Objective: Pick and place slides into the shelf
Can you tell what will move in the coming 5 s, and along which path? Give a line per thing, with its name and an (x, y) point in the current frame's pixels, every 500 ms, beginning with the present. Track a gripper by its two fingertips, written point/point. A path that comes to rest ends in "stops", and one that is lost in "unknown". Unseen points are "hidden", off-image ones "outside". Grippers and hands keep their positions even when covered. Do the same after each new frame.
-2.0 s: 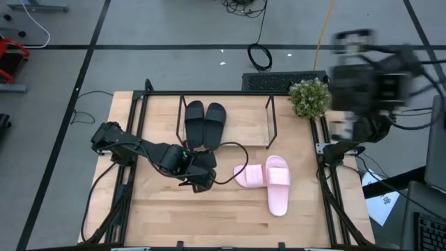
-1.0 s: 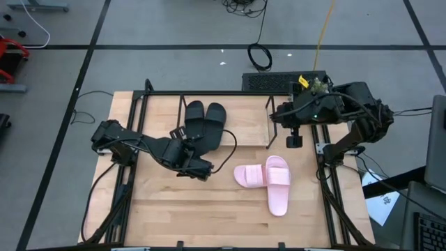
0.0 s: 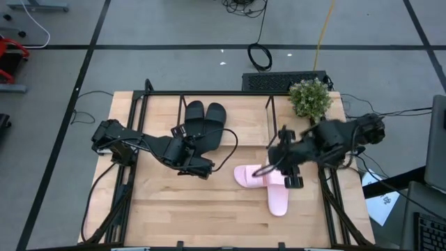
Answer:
pink slide sandal: (277, 185) (277, 185) (277, 185) (277, 185) (277, 185) (277, 185) (277, 185) (277, 185) (273, 190) (274, 187) (252, 145)
robot's left gripper: (194, 141)/(196, 145) (194, 141)/(196, 145) (194, 140)/(196, 144) (194, 140)/(196, 144) (195, 140)/(196, 144) (195, 138)/(196, 142) (195, 138)/(196, 142) (195, 138)/(196, 142) (195, 138)/(196, 142) (195, 138)/(196, 142) (191, 124)/(192, 126)
robot's right gripper: (277, 170)/(276, 161) (290, 185)/(291, 176) (287, 194)/(289, 186) (283, 191)/(285, 183) (282, 190)/(284, 183) (284, 185)/(286, 178) (282, 180)/(285, 173) (283, 175)/(283, 174) (280, 178)/(280, 178) (278, 169)/(278, 169) (259, 132)/(259, 132)

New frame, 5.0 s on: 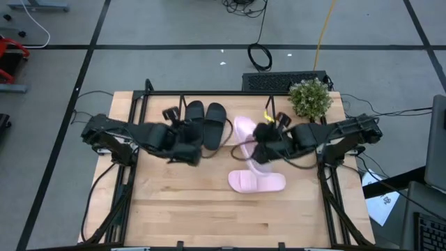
pink slide sandal: (252, 145) (246, 125) (250, 120) (254, 122) (257, 125) stops
robot's left gripper: (191, 124)/(192, 126) (172, 108)/(173, 109) (172, 107)/(172, 107) (171, 111)/(172, 112) stops
robot's right gripper: (259, 132)/(259, 132) (249, 106)/(249, 106) (254, 107)/(254, 107) (260, 109)/(260, 109) (262, 112)/(262, 112) (262, 113)/(262, 113) (263, 115)/(263, 115) (263, 115)/(263, 115) (263, 116)/(263, 115) (264, 117)/(265, 114) (264, 120)/(265, 115)

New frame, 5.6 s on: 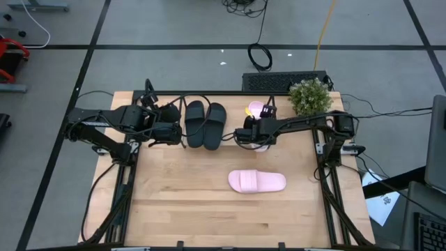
robot's left gripper: (171, 111)/(172, 113) (171, 111)/(172, 113) (175, 115)/(176, 116) (181, 130)/(182, 132) (190, 148)/(190, 150) (209, 169)/(209, 171) (210, 163)/(210, 165) (208, 169)/(207, 171) (205, 164)/(205, 166) stops
robot's right gripper: (264, 121)/(266, 114) (263, 128)/(267, 119) (251, 157)/(253, 148) (259, 187)/(262, 180) (256, 196)/(261, 190) (245, 198)/(244, 193) (250, 198)/(251, 193) (252, 190)/(257, 188) (253, 184)/(257, 182) (251, 184)/(256, 182) (248, 185)/(253, 183)

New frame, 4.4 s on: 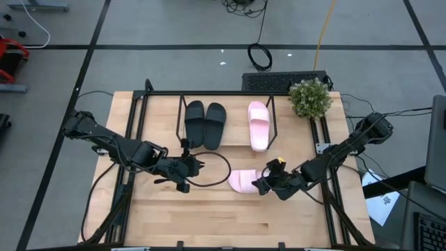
pink slide sandal: (257, 181) (257, 181) (257, 181) (251, 175) (245, 166) (245, 145) (251, 123) (239, 111) (232, 107) (231, 103) (234, 102)
robot's left gripper: (204, 164)/(204, 166) (204, 163)/(204, 165) (204, 163)/(204, 165) (202, 163)/(202, 165) (192, 155)/(192, 156) (197, 150)/(197, 152) (202, 138)/(202, 140) (209, 143)/(209, 145) (208, 144)/(209, 146) (208, 139)/(209, 142) (213, 134)/(214, 136)
robot's right gripper: (252, 184)/(257, 181) (248, 185)/(254, 183) (247, 185)/(251, 183) (243, 185)/(244, 185) (240, 169)/(240, 169) (241, 152)/(241, 152) (249, 128)/(249, 128) (238, 116)/(238, 116) (234, 108)/(234, 108) (236, 103)/(236, 103) (237, 100)/(237, 100)

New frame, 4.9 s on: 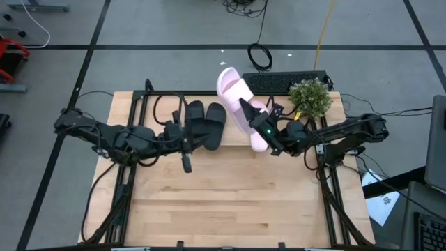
pink slide sandal: (237, 101) (222, 104) (221, 104) (221, 101) (219, 98) (215, 99) (209, 100) (204, 96) (205, 94) stops
robot's left gripper: (211, 133)/(211, 136) (216, 133)/(217, 135) (212, 128)/(213, 130) (214, 123)/(219, 132) (213, 117)/(220, 128) (214, 116)/(221, 127) (208, 115)/(216, 126) (202, 110)/(210, 120) (202, 105)/(210, 115) (201, 101)/(209, 109) (202, 100)/(205, 104)
robot's right gripper: (240, 99)/(240, 99) (225, 103)/(225, 103) (224, 103)/(224, 103) (224, 101)/(224, 101) (223, 97)/(223, 97) (220, 98)/(220, 98) (218, 101)/(218, 101) (209, 102)/(209, 102) stops

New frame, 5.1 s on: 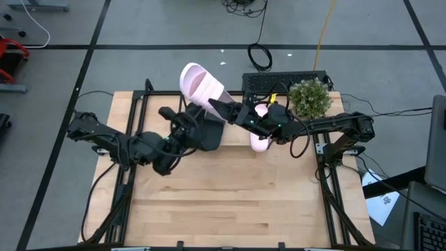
pink slide sandal: (207, 92) (204, 101) (202, 107) (201, 108) (200, 109) (200, 110) (199, 111) (199, 111) (199, 111) (201, 110) (203, 110)
robot's left gripper: (201, 102)/(205, 106) (184, 99)/(195, 109) (184, 99)/(195, 109) (178, 106)/(190, 116) (173, 114)/(185, 126) (180, 102)/(188, 120) (193, 114)/(195, 128) (194, 106)/(198, 117) (191, 104)/(195, 112) (185, 102)/(191, 108) (191, 105)/(197, 111)
robot's right gripper: (209, 104)/(209, 104) (207, 109)/(207, 109) (208, 108)/(208, 108) (207, 110)/(207, 110) (207, 111)/(207, 111) (206, 113)/(206, 113) (205, 114)/(205, 114) stops

